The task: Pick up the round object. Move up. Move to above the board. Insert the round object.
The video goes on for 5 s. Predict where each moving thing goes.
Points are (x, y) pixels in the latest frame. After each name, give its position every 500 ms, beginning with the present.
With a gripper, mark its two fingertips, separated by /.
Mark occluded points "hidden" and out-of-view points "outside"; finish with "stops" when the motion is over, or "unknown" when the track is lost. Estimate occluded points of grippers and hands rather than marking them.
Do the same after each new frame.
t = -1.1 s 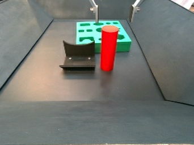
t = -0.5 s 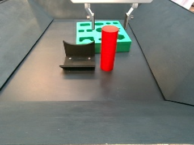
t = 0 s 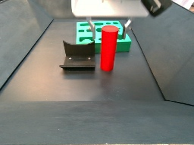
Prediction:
red cylinder: (109, 49) (108, 48) (107, 48) (110, 41) (113, 33) (115, 24) (117, 15) (119, 6) (115, 1) hidden (101, 4)
gripper: (96, 38)/(121, 39) (102, 43)/(113, 43) (101, 42)/(113, 42) (103, 41)/(114, 41) (104, 28)/(116, 28) (116, 11)/(130, 11) outside outside outside outside outside

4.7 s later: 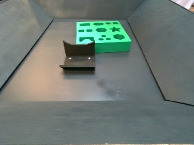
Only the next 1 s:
red cylinder: hidden (101, 4) (101, 11)
gripper: outside outside (97, 3)/(106, 3)

